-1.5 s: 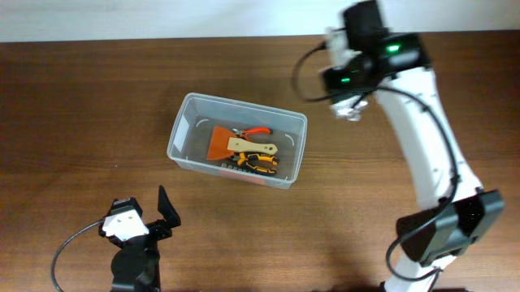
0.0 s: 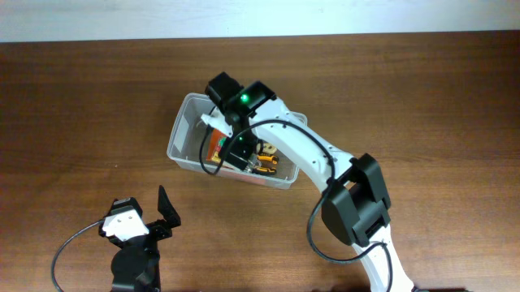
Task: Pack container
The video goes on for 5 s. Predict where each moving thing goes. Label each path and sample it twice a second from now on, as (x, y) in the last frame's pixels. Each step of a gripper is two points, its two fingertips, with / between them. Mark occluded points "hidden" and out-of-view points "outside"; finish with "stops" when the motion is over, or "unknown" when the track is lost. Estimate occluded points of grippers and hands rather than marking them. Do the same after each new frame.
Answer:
robot's right gripper: (235, 163)/(253, 132) (353, 60)/(398, 52) (387, 55)/(432, 56) (387, 55)/(431, 56) (408, 46)/(461, 45) (477, 159)/outside (398, 167)/(454, 160) (375, 178)/(421, 173) (371, 180)/(414, 177) (364, 181)/(406, 177) (359, 181)/(400, 176)

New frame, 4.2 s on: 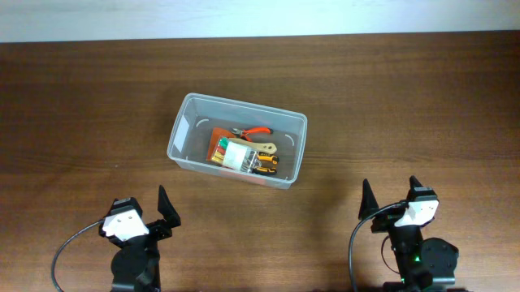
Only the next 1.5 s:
robot's right gripper: (367, 181)/(409, 177) (364, 181)/(405, 177) (358, 182)/(399, 176) (358, 182)/(399, 176)

